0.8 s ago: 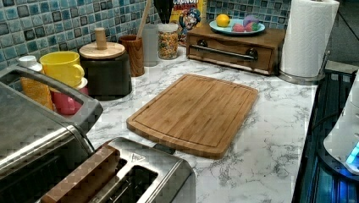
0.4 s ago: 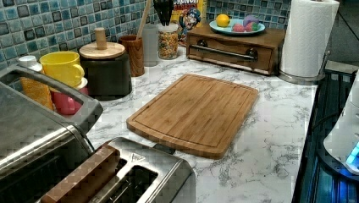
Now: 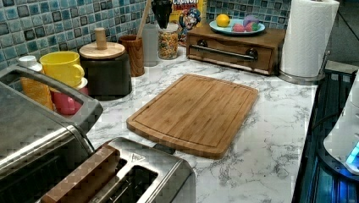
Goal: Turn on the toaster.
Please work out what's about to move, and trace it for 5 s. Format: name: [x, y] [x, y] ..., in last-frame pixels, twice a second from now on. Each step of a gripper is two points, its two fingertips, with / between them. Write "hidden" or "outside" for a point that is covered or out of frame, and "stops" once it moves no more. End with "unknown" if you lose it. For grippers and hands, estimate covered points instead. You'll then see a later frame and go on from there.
brown toy bread slice: [84, 179] [84, 179] [84, 179] [84, 179] [84, 179] [84, 179] [84, 179] [84, 179] [84, 179] [85, 181] [87, 186]
black robot gripper: [162, 29]/[165, 29] [157, 43]/[161, 43] [153, 70]/[159, 70] [168, 87]/[175, 87] [172, 93]/[178, 93] [174, 112]/[181, 112] [174, 138]/[182, 139] [170, 147]/[178, 147] [165, 145]/[172, 146] [162, 152]/[169, 153] [159, 163]/[165, 164]

